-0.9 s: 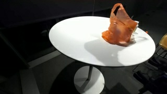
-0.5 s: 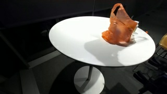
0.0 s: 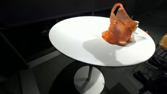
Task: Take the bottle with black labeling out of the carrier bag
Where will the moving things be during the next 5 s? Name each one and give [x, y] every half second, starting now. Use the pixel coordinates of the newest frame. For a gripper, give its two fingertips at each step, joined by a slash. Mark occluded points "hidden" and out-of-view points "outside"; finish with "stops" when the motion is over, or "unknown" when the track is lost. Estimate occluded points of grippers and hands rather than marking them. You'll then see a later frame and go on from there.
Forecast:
dark bottle with yellow lid and label: [125, 33] [125, 33] [125, 33] [125, 33] [125, 33] [125, 33] [125, 33] [125, 33] [125, 33] [125, 33] [127, 26]
black robot gripper: outside outside outside [138, 5]/[148, 6] [134, 8]/[144, 9] [128, 13]/[137, 14] [124, 19]/[133, 20] [124, 24]/[132, 25] [124, 26]/[132, 27] [124, 26]/[131, 27] [127, 20]/[134, 21]

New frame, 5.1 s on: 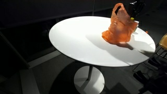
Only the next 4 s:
dark bottle with yellow lid and label: [128, 25] [133, 13] [142, 8] [147, 12] [145, 20] [141, 25] [138, 28] [136, 29] [136, 29]
black robot gripper: [128, 19]/[134, 20] [132, 6]/[139, 8] [143, 1]/[150, 2] [148, 5]/[156, 7] [146, 14]/[153, 15] [141, 19]/[148, 20] [137, 21]/[145, 22] [137, 19]/[146, 20] [140, 16]/[149, 17]

